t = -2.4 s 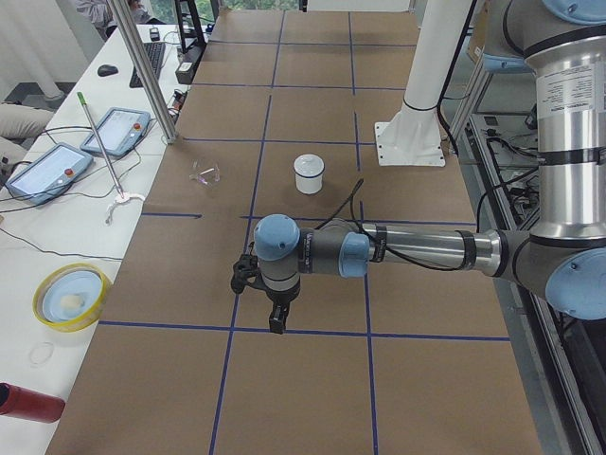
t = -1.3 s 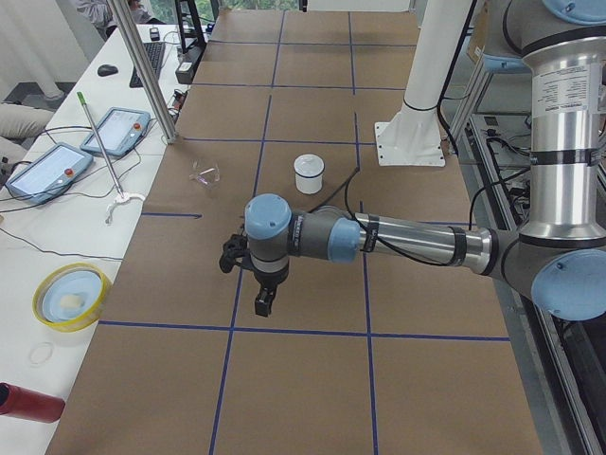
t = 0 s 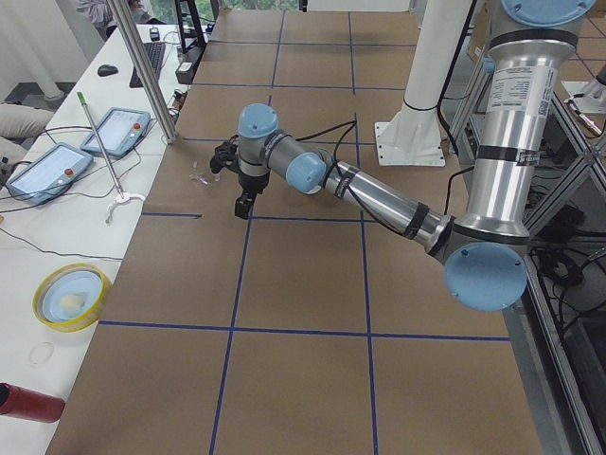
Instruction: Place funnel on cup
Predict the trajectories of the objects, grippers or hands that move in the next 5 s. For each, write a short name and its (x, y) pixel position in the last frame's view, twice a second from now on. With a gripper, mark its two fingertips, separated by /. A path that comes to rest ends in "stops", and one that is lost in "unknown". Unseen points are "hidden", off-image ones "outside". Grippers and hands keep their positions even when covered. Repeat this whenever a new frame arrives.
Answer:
white round lid: hidden hidden hidden (309, 165) (309, 165) (309, 165) (309, 165) (309, 165) (315, 171) (321, 176) (326, 183)
black gripper: (241, 218)/(243, 214) (264, 199)/(266, 195) (288, 180)/(289, 176) (309, 164)/(310, 160) (308, 167)/(309, 162) (309, 167)/(309, 162) (310, 167)/(310, 163) (311, 168)/(311, 164) (317, 171)/(317, 168) (323, 175)/(324, 172) (328, 181)/(329, 178)

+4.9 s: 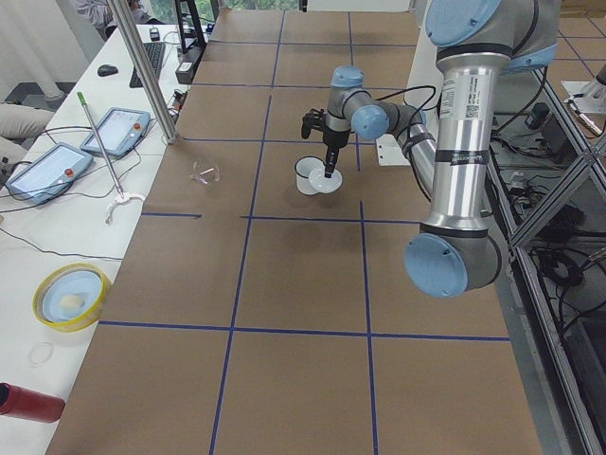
white round lid: (326, 180) (327, 194) (329, 208) stops
clear funnel: (205, 173) (205, 173) (205, 173) (205, 173) (205, 173) (205, 173) (205, 173) (205, 173) (205, 173) (206, 167) (206, 151)
black gripper: (328, 177)/(329, 174) (330, 193)/(330, 189) (331, 208)/(332, 205) (325, 205)/(326, 201) (310, 195)/(312, 191) (270, 169)/(274, 165) (240, 161)/(244, 158) (226, 162)/(229, 159) (219, 167)/(222, 164) (215, 164)/(217, 160) (215, 145)/(217, 142)

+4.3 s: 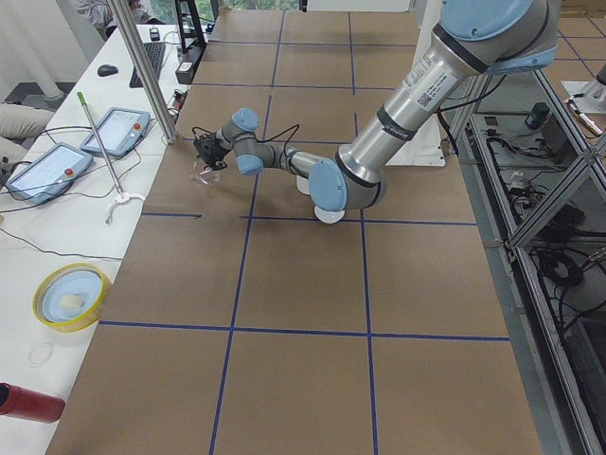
clear funnel: (205, 173) (206, 157) (206, 141) (212, 127) (259, 131) (305, 136) (312, 146) (311, 157) (311, 163) stops
black gripper: (215, 171)/(217, 167) (215, 152)/(217, 149) (215, 134)/(217, 131) (220, 118)/(223, 115) (260, 121)/(263, 118) (300, 125)/(302, 122) (308, 135)/(309, 131) (308, 146)/(309, 142) (308, 152)/(309, 148) (309, 153)/(310, 150) (294, 161)/(295, 157)

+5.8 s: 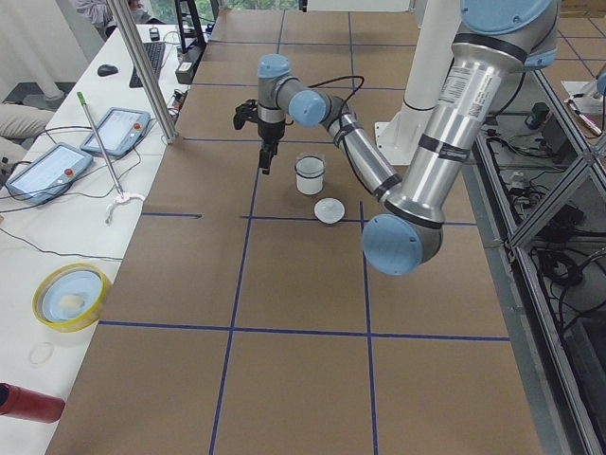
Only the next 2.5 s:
black gripper: (264, 174)/(266, 170) (246, 308)/(250, 302) (258, 348)/(262, 341) (269, 360)/(272, 354) (271, 357)/(272, 351) (272, 355)/(273, 349)

